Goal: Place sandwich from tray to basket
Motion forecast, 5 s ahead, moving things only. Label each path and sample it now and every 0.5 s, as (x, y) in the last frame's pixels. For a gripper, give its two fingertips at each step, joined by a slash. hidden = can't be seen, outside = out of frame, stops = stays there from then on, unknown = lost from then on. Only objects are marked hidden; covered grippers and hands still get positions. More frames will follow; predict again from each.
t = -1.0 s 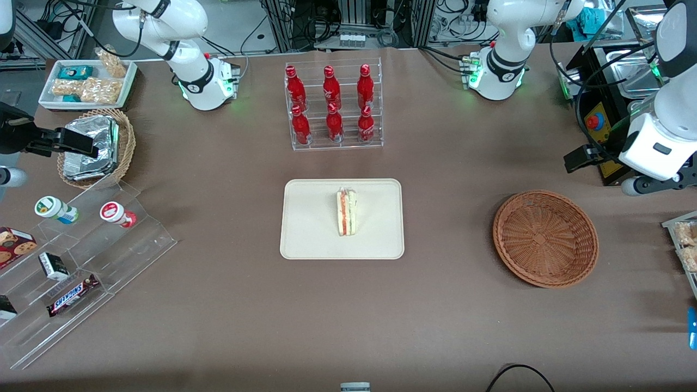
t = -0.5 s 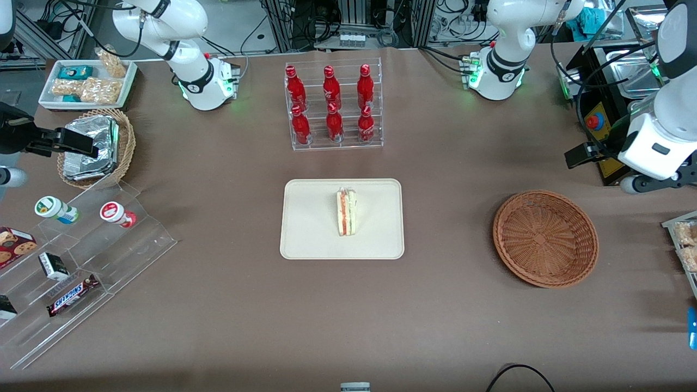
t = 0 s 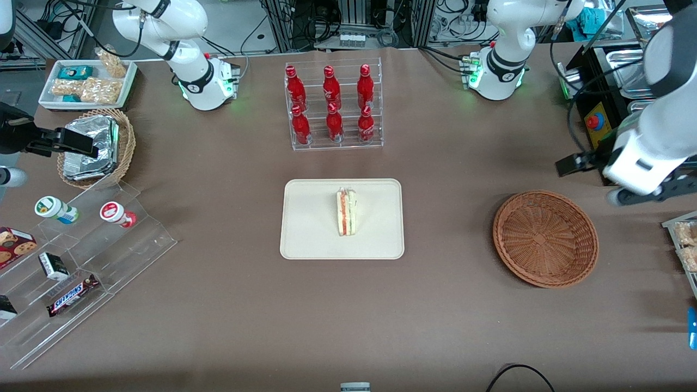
triangular sandwich: (346, 212) (346, 212) (346, 212) (346, 212) (346, 212) (346, 212) (346, 212) (350, 213) (384, 235) (462, 226) (525, 220)
gripper: (561, 172)/(604, 163) (502, 198)/(540, 195) (432, 204)/(465, 207) (369, 188)/(399, 192) (344, 180)/(373, 180) (334, 196)/(362, 194) (336, 201)/(360, 197) (342, 198)/(348, 197) (378, 224)/(383, 222) (480, 212)/(485, 210) (522, 207)/(526, 204)

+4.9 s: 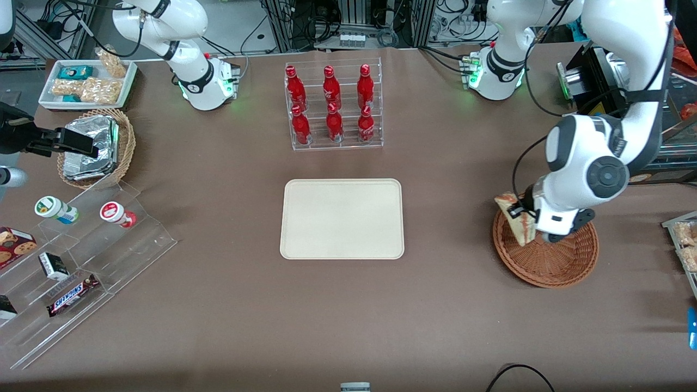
triangular sandwich: (517, 219) (544, 222) (549, 231) stops
gripper: (514, 208)/(518, 205) (539, 212)/(543, 208) (545, 221)/(549, 217) (537, 224)/(548, 214) (535, 222)/(558, 204) (567, 167)/(604, 154) (566, 147)/(612, 139) (559, 133)/(606, 127) (574, 133)/(621, 126) (576, 141)/(624, 136) (575, 149)/(622, 145)

